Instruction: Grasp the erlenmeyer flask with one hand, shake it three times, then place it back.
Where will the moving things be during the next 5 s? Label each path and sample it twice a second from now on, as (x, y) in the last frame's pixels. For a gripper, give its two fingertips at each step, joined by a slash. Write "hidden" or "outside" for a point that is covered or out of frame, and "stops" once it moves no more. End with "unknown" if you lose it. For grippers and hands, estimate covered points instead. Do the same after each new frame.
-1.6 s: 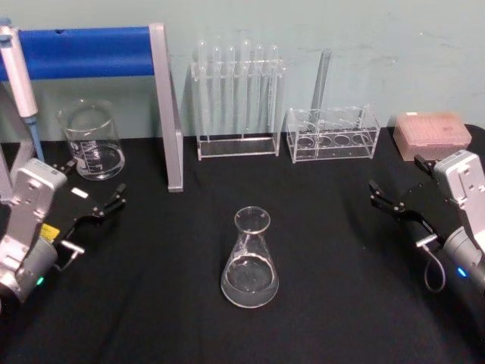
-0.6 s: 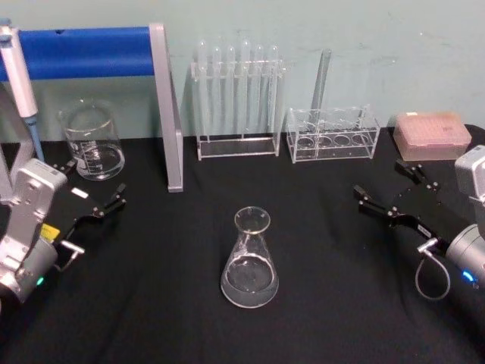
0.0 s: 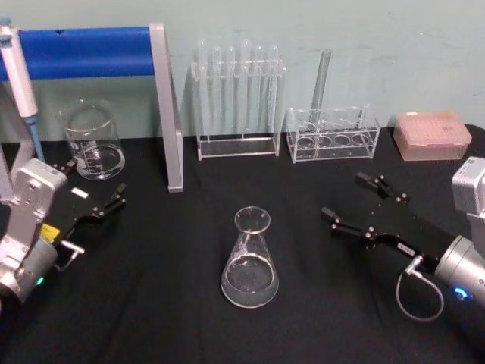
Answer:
robot's right gripper: (327, 213)/(361, 180) (301, 239)/(329, 200) (274, 257)/(298, 215) (253, 255)/(276, 217) (240, 255)/(263, 215) (238, 251)/(262, 212) (238, 251)/(262, 212) (238, 251)/(262, 212) (239, 250)/(261, 213) (243, 241)/(255, 221) (244, 240)/(255, 222)

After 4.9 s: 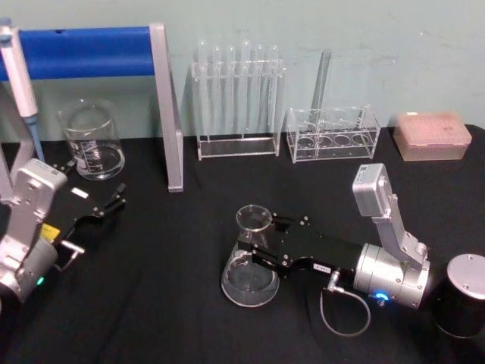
glass erlenmeyer flask: (251, 259) (267, 227) (282, 196) (308, 171) (337, 162) (297, 176) (225, 206) (253, 192) (292, 182) (338, 175) (317, 179)
robot's right gripper: (244, 240)/(255, 222) (245, 239)/(256, 221) (262, 184)/(277, 168) (317, 136)/(338, 124) (345, 135)/(367, 125) (294, 148)/(314, 135) (202, 196)/(217, 175) (227, 179)/(243, 161) (341, 143)/(362, 133) (396, 145)/(419, 137) (311, 155)/(330, 143)

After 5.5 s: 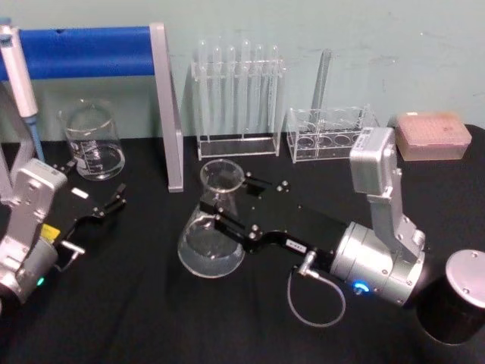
glass erlenmeyer flask: (214, 222) (248, 198) (284, 188) (320, 177) (319, 179) (263, 197) (295, 183) (377, 171) (372, 171) (305, 180) (265, 188)
robot's right gripper: (207, 201)/(223, 181) (251, 172)/(268, 156) (375, 143)/(397, 134) (401, 142)/(425, 134) (280, 165)/(298, 150) (223, 189)/(239, 171) (294, 157)/(313, 143) (396, 141)/(419, 133) (392, 143)/(415, 134) (277, 163)/(295, 149) (245, 169)/(262, 153)

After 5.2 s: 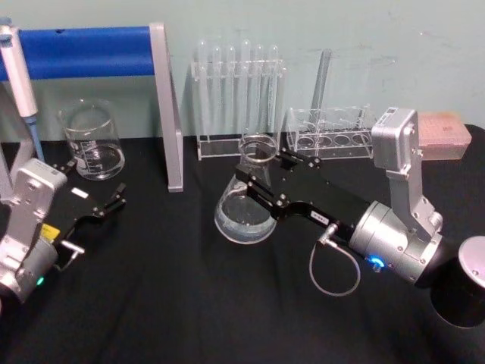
glass erlenmeyer flask: (249, 192) (249, 196) (251, 209) (253, 223) (252, 234) (250, 240) (249, 244) (247, 247) stops
robot's right gripper: (244, 169)/(261, 153) (244, 173)/(261, 157) (249, 187)/(265, 171) (247, 204)/(261, 187) (245, 213)/(258, 197) (244, 221)/(256, 204) (239, 225)/(251, 208) (237, 229)/(249, 212) (238, 232)/(250, 215) stops

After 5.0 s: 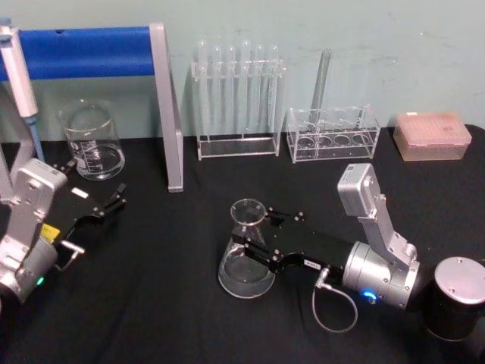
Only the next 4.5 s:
robot's right gripper: (239, 233)/(251, 216) (235, 239)/(255, 211) (232, 245)/(259, 207) (232, 245)/(259, 207) (238, 257)/(263, 218) (279, 257)/(308, 220) (320, 195)/(361, 169) (335, 178)/(379, 162) (323, 189)/(364, 175) (322, 190)/(363, 176)

